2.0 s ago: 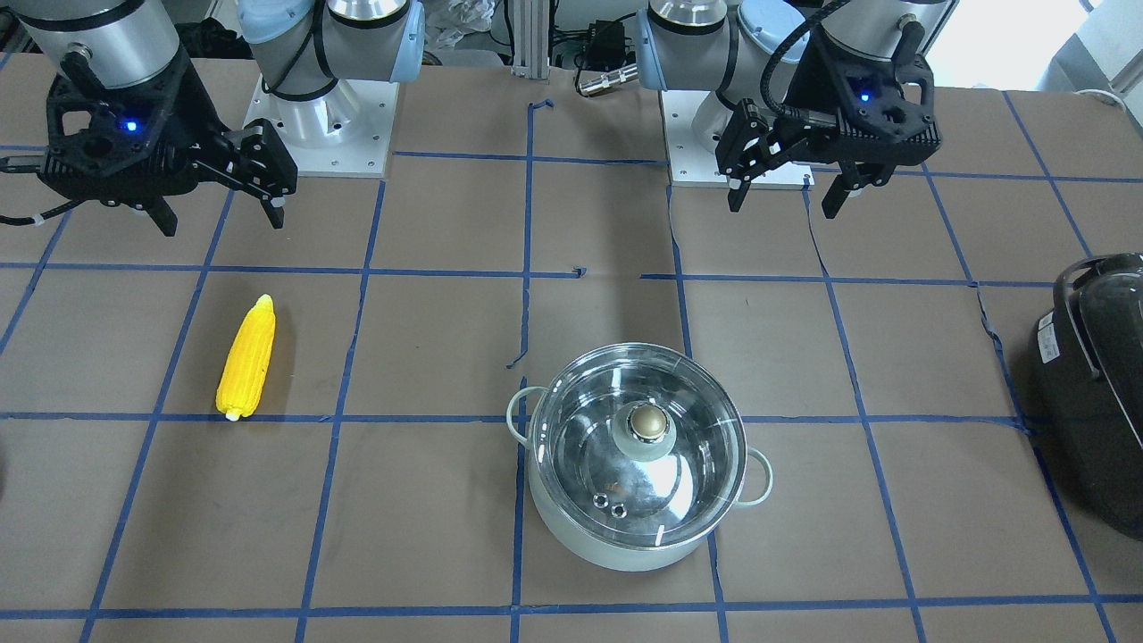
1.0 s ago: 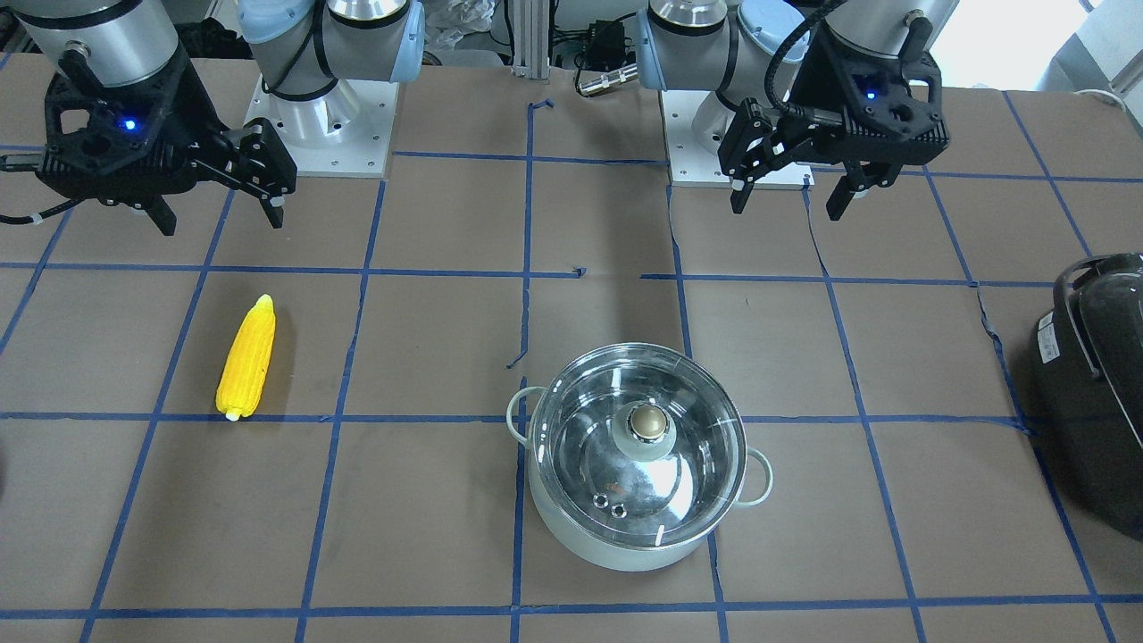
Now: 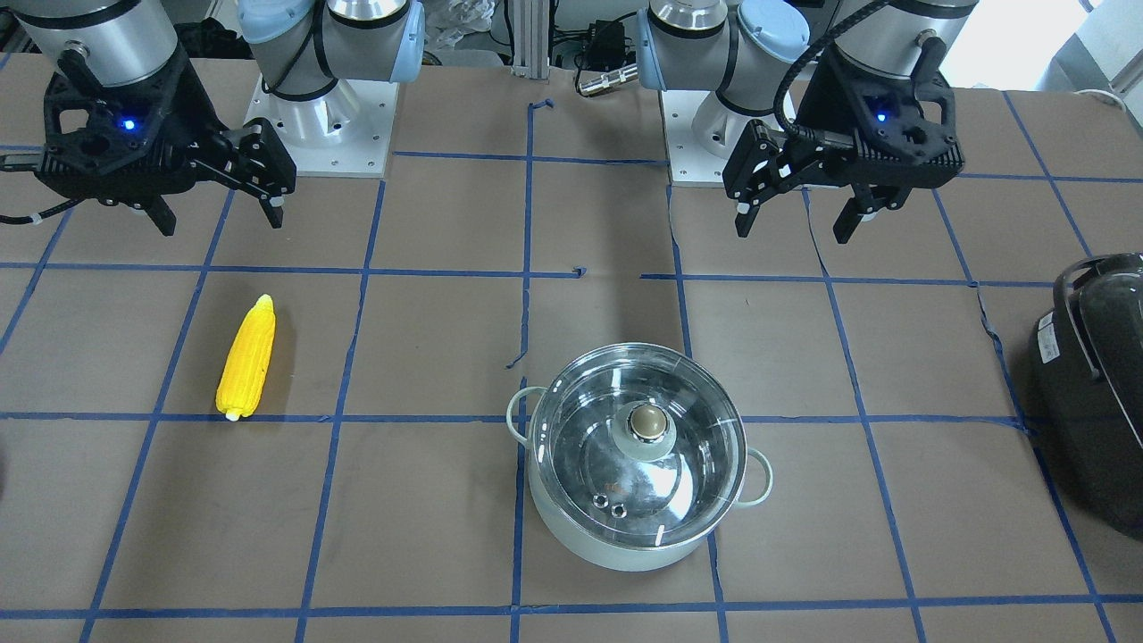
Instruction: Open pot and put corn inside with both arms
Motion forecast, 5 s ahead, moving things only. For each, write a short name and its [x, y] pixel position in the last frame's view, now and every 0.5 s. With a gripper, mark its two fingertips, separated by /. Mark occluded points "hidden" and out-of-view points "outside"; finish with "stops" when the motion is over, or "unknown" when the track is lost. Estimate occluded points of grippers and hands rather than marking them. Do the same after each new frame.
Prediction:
glass pot lid with knob: [639, 443] [639, 443] [639, 443] [639, 443] [639, 443] [639, 443] [637, 442] [654, 438] [688, 432] [721, 426] [835, 438]
robot's left gripper: [834, 248]/[743, 242] [786, 339]/[695, 334] [710, 406]/[628, 413] [695, 433]/[615, 438] [687, 438]/[614, 443] [668, 439]/[608, 442] [663, 437]/[608, 439] [659, 433]/[614, 435] [663, 422]/[620, 424] [726, 409]/[680, 411] [868, 428]/[824, 430]
robot's right gripper: [271, 221]/[171, 226] [271, 221]/[171, 226] [271, 221]/[172, 226] [271, 221]/[172, 226] [271, 220]/[171, 226] [271, 221]/[172, 227] [273, 221]/[174, 226] [261, 233]/[163, 238] [239, 244]/[142, 247] [218, 271]/[124, 272] [226, 334]/[143, 337]

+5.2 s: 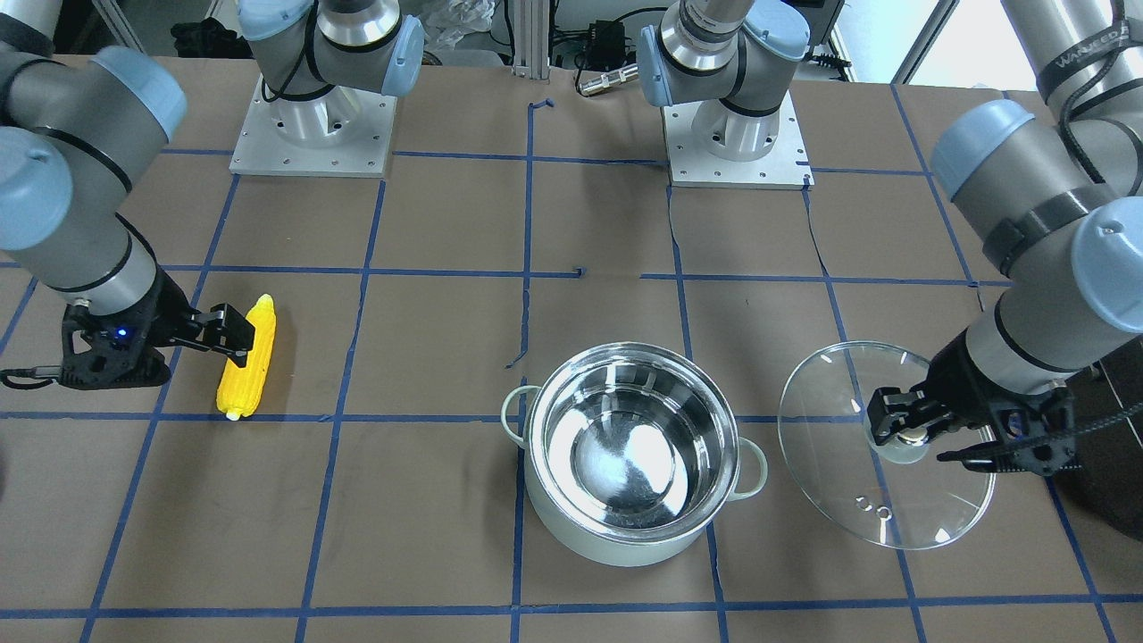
yellow corn cob: [246, 359] [246, 359] [246, 359] [246, 359] [249, 359] [288, 365] [326, 370] [378, 379] [466, 397] [555, 416] [626, 433]
robot's left gripper: [909, 436]/[868, 438] [933, 447]/[897, 448] [915, 441]/[882, 444] [910, 439]/[877, 443] [902, 435]/[871, 439] [903, 432]/[872, 439] [908, 431]/[871, 440] [936, 419]/[875, 431] [933, 338]/[858, 343] [912, 247]/[825, 244] [896, 232]/[809, 226]
robot's right gripper: [236, 357]/[159, 361] [265, 370]/[197, 375] [276, 364]/[216, 368] [268, 365]/[231, 367] [249, 370]/[223, 371] [231, 381]/[203, 382] [283, 380]/[252, 379] [417, 388]/[386, 385] [541, 407]/[511, 402] [619, 421]/[590, 415] [641, 435]/[612, 432]

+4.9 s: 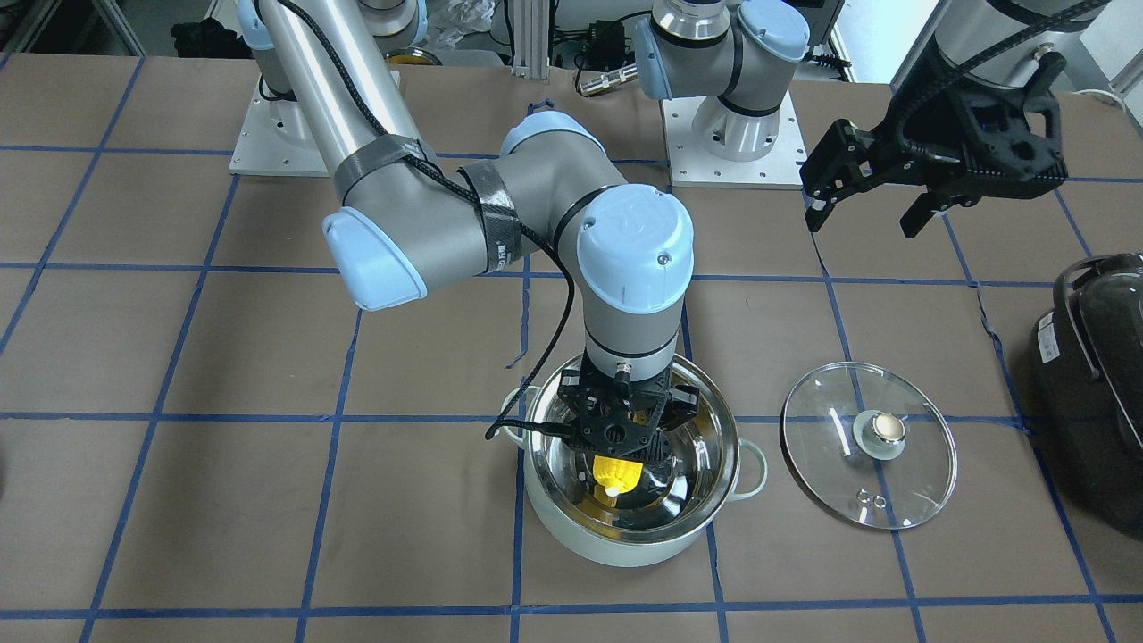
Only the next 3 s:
yellow corn cob: [625, 430] [628, 442] [626, 447] [623, 451] stops
robot's left gripper: [897, 231]/[810, 226] [892, 238]/[803, 233] [873, 234]/[781, 232] [858, 234]/[766, 233] [845, 235]/[752, 233] [789, 228]/[696, 222] [817, 231]/[726, 229]
robot's right gripper: [641, 434]/[612, 431] [641, 436]/[613, 434] [642, 434]/[604, 432] [653, 403]/[574, 399] [545, 333]/[455, 327] [387, 257]/[293, 256] [284, 248]/[187, 246]

